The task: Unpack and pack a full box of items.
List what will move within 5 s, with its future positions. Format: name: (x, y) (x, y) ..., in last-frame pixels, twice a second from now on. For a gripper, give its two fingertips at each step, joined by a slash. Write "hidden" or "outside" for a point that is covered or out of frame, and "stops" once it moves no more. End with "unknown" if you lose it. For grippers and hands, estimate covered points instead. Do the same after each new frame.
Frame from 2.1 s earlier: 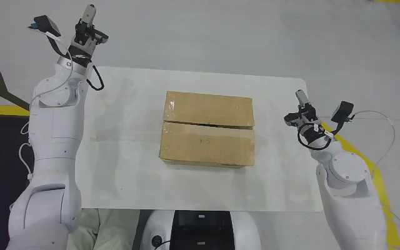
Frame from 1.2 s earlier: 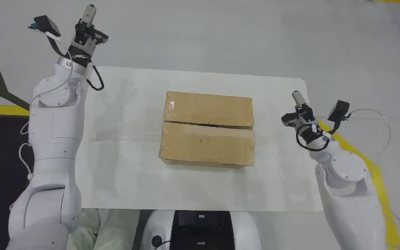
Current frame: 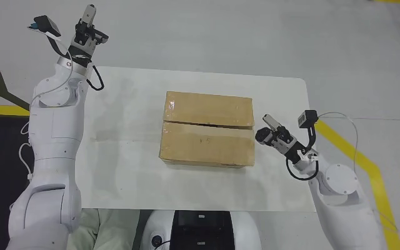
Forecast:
brown cardboard box: (208, 129) (208, 129) (208, 130) (206, 139) (204, 147) stops
robot's right gripper: (266, 115)/(258, 131) (260, 122)/(252, 137) (264, 130)/(249, 143) (263, 159)/(248, 163) (243, 188)/(240, 186) (227, 189)/(234, 192) (221, 183)/(232, 185) (242, 164)/(243, 166) (271, 128)/(269, 139) (273, 125)/(270, 137) (273, 125)/(270, 137)

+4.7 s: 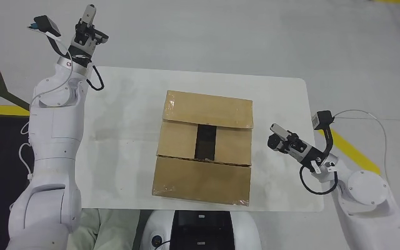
brown cardboard box: (204, 147) (204, 147) (204, 147) (204, 147) (204, 147) (204, 147) (204, 147) (204, 147) (205, 143) stops
robot's left gripper: (102, 27)/(91, 6) (121, 43)/(108, 29) (147, 71)/(132, 64) (149, 73)/(135, 65) (169, 115)/(149, 99) (178, 131)/(165, 116) (174, 137)/(168, 123) (174, 125)/(168, 109) (179, 105)/(164, 85) (180, 80)/(165, 57) (183, 68)/(176, 48)

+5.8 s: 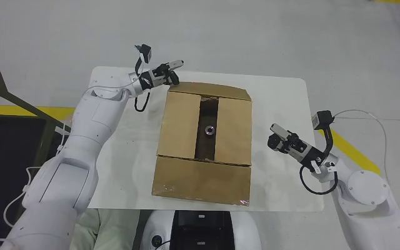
brown cardboard box: (204, 143) (205, 139) (205, 135) stops
robot's left gripper: (177, 78)/(182, 62) (170, 68)/(171, 50) (164, 56)/(157, 41) (142, 84)/(131, 77) (130, 80)/(124, 73) stops
robot's right gripper: (273, 125)/(270, 137) (273, 125)/(270, 137) (273, 125)/(270, 137) (273, 125)/(270, 137) (273, 125)/(270, 137) (272, 125)/(270, 137) (238, 128)/(244, 141) (204, 135)/(217, 146) (204, 134)/(217, 146) (188, 134)/(202, 147) (180, 131)/(190, 146)

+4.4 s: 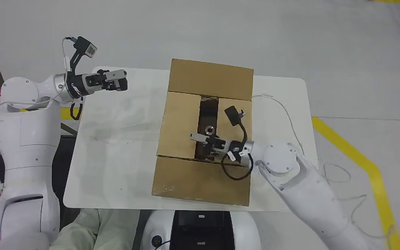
brown cardboard box: (206, 132) (206, 133) (206, 133) (201, 132) (197, 131) stops
robot's left gripper: (130, 80)/(124, 73) (130, 80)/(124, 73) (131, 80)/(124, 73) (139, 76)/(127, 67) (145, 91)/(137, 78) (141, 101)/(138, 87) (145, 106)/(145, 90) (145, 94)/(142, 82) (161, 88)/(163, 82) (186, 99)/(197, 97) (188, 101)/(200, 100)
robot's right gripper: (191, 134)/(205, 146) (179, 135)/(191, 149) (166, 138)/(174, 147) (141, 145)/(153, 153) (131, 148)/(147, 156) (151, 140)/(160, 147) (170, 141)/(175, 147) (186, 143)/(191, 149) (193, 159)/(200, 160) (203, 166)/(210, 167) (206, 167)/(212, 169)

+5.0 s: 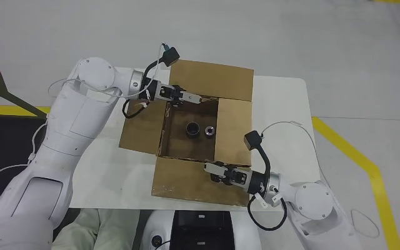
brown cardboard box: (196, 131) (196, 131) (196, 131) (196, 131) (197, 131) (198, 131) (199, 131) (205, 131) (205, 131) (203, 131) (199, 131)
robot's left gripper: (188, 101)/(200, 100) (204, 107)/(218, 103) (215, 113)/(236, 109) (219, 116)/(241, 113) (226, 114)/(246, 112) (233, 115)/(246, 114) (227, 109)/(236, 106) (212, 104)/(217, 101) (192, 95)/(192, 96) (176, 80)/(169, 76) (153, 74)/(137, 66)
robot's right gripper: (206, 167)/(212, 169) (206, 175)/(214, 177) (204, 187)/(216, 187) (205, 185)/(217, 187) (204, 183)/(217, 186) (214, 157)/(219, 168) (239, 148)/(236, 154) (260, 135)/(258, 143) (273, 122)/(272, 137) (265, 121)/(266, 139) (261, 120)/(261, 139)

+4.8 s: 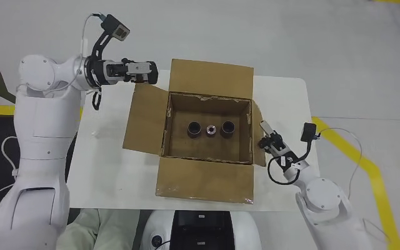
robot's left gripper: (162, 74)/(149, 68) (150, 73)/(132, 63) (141, 68)/(127, 53) (130, 62)/(119, 43) stops
robot's right gripper: (262, 121)/(263, 139) (258, 119)/(258, 138) (254, 116)/(255, 134) (254, 116)/(255, 133) (252, 105)/(261, 117) (213, 121)/(240, 123) (210, 123)/(238, 123) (210, 123)/(238, 123) (194, 139)/(226, 122) (202, 135)/(233, 116) (206, 129)/(236, 114)

